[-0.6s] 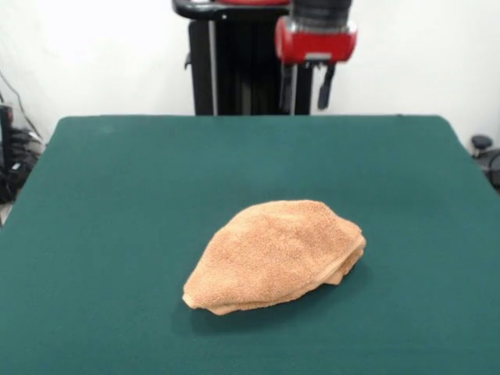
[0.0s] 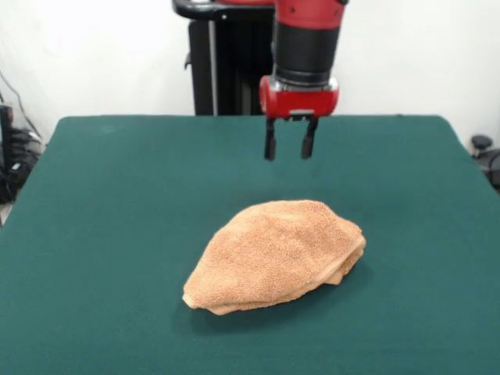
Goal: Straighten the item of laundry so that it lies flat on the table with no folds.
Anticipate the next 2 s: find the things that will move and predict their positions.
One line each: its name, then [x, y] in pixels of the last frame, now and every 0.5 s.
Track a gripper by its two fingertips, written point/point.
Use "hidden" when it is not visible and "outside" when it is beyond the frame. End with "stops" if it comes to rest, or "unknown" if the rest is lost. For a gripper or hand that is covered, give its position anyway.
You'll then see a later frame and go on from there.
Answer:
gripper: [304, 159]/[278, 160] [281, 186]/[254, 187] [272, 197]/[245, 198] [289, 201]/[260, 203] [297, 194]/[267, 196]

